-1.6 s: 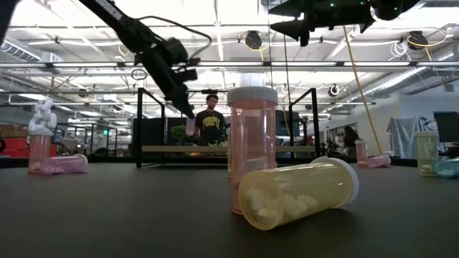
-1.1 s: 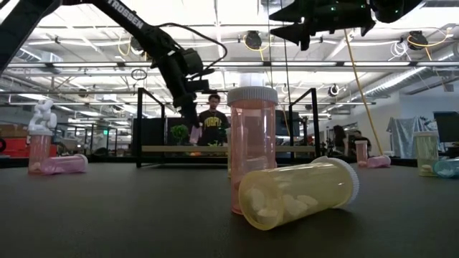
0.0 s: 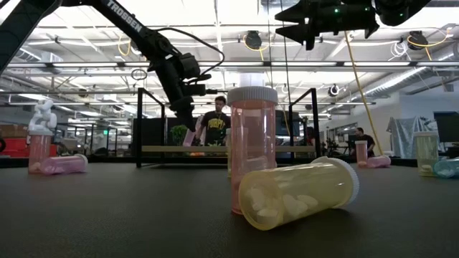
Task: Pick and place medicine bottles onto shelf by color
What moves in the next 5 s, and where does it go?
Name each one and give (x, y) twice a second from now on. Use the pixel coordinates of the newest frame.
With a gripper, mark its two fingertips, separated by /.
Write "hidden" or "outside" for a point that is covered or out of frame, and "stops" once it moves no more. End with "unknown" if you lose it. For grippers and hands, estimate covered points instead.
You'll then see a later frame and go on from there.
robot's left gripper: (195, 131)/(195, 131) (195, 131)/(196, 131) (192, 126)/(193, 127) (200, 45)/(202, 34) outside (167, 11)/outside (70, 74)/(76, 72) (30, 116)/(28, 115) (178, 57)/(176, 41) (237, 102)/(241, 86) (238, 131)/(244, 124)
robot's right gripper: (274, 18)/(276, 31) (274, 18)/(276, 31) (274, 18)/(276, 31) (276, 2)/(273, 21) outside/(274, 1) outside/(279, 8) (271, 38)/(273, 57) (251, 36)/(256, 59) (266, 22)/(271, 45) (288, 19)/(293, 39) (289, 23)/(294, 42)

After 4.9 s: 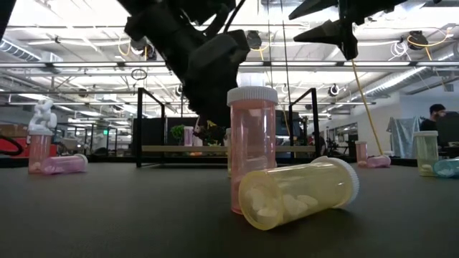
yellow pill bottle: (237, 153) (237, 153) (237, 153) (237, 153) (237, 153) (237, 153) (239, 151) (243, 125) (245, 92) (237, 95) (222, 119)
robot's left gripper: (239, 132)/(248, 123) (240, 129)/(242, 122) (232, 138)/(227, 134) (226, 147)/(222, 145) (237, 140)/(235, 136) (238, 140)/(237, 136) (243, 134)/(242, 131) (244, 117)/(244, 113) (254, 73)/(258, 68) (229, 84)/(233, 82) (218, 123)/(220, 122)
robot's right gripper: (288, 21)/(294, 41) (289, 23)/(294, 42) (290, 24)/(295, 43) (290, 24)/(295, 44) (291, 25)/(295, 44) (293, 29)/(297, 48) (293, 28)/(297, 48) (298, 16)/(300, 36) outside/(307, 16) (296, 25)/(299, 36) (284, 47)/(289, 57)

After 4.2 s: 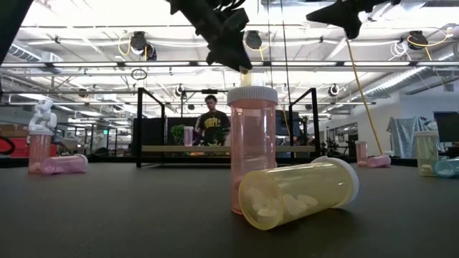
yellow pill bottle: (246, 81) (231, 105) (216, 129) (213, 135) stops
robot's left gripper: (246, 72)/(250, 68) (220, 103)/(224, 102) (218, 125)/(219, 125) (217, 127)/(218, 126) (216, 132)/(218, 131) (215, 130)/(217, 129) (215, 128)/(219, 127) (216, 127)/(220, 126) (220, 79)/(224, 76) (233, 41)/(246, 25) (260, 96)/(282, 77)
robot's right gripper: (305, 3)/(305, 20) (289, 35)/(295, 45) (285, 50)/(291, 59) (287, 52)/(292, 61) (286, 51)/(291, 61) (285, 49)/(290, 59) (285, 47)/(289, 58) (285, 43)/(289, 55) (297, 17)/(299, 30) (295, 6)/(292, 25) (297, 10)/(297, 34)

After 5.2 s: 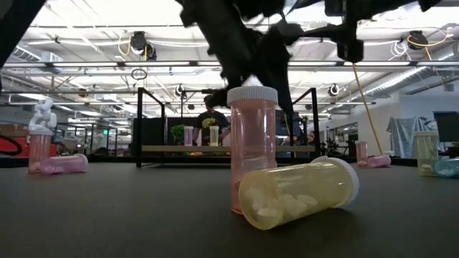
robot's left gripper: (264, 129)/(288, 112) (254, 166)/(279, 157) (253, 176)/(267, 173) (253, 139)/(263, 134) (236, 72)/(244, 64) (241, 126)/(259, 118) (236, 168)/(262, 160) (229, 171)/(258, 162) (230, 172)/(246, 168) (237, 149)/(249, 145) (251, 45)/(257, 36)
robot's right gripper: (296, 10)/(300, 35) outside/(320, 25) outside/(324, 23) (330, 33)/(338, 57) (328, 95)/(342, 117) (318, 85)/(330, 105) (308, 46)/(317, 70) (308, 42)/(316, 66) (308, 42)/(316, 66) (304, 9)/(306, 38) outside/(299, 9)

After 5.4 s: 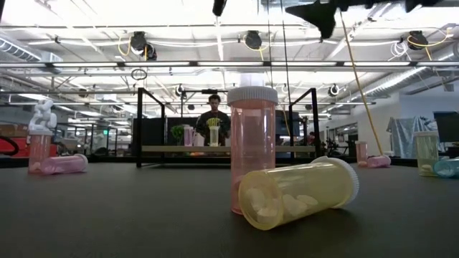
blue pill bottle: hidden hidden (268, 1) (268, 2) (269, 4) (272, 8) (274, 12) stops
robot's left gripper: outside outside outside outside outside (269, 4)/outside (266, 12)/outside (272, 16)/outside (273, 13)/outside stops
robot's right gripper: outside/(284, 10) outside/(273, 2) outside outside/(273, 1) outside/(273, 3) (276, 33)/(274, 40) stops

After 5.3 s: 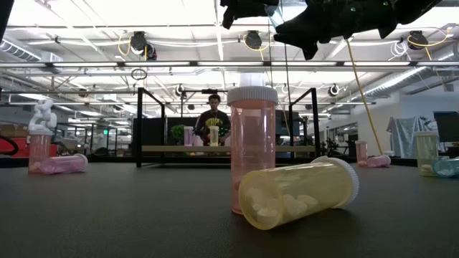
blue pill bottle: (275, 15) (267, 15) (249, 67) hidden hidden hidden hidden hidden hidden hidden hidden
robot's left gripper: (273, 11)/(277, 2) (266, 12)/(269, 4) (245, 57)/(249, 54) (247, 111)/(249, 111) (242, 120)/(243, 121) (242, 126)/(243, 127) (241, 128)/(243, 129) (241, 129)/(244, 129) (237, 110)/(243, 109) (226, 45)/(235, 34) (180, 60)/(189, 52)
robot's right gripper: (276, 32)/(274, 39) (278, 32)/(277, 44) (292, 22)/(295, 35) (294, 27)/(299, 39) (295, 32)/(301, 43) (295, 32)/(301, 44) (295, 32)/(301, 44) (295, 32)/(301, 44) (295, 32)/(301, 44) (295, 17)/(295, 34) (294, 8)/(291, 25)

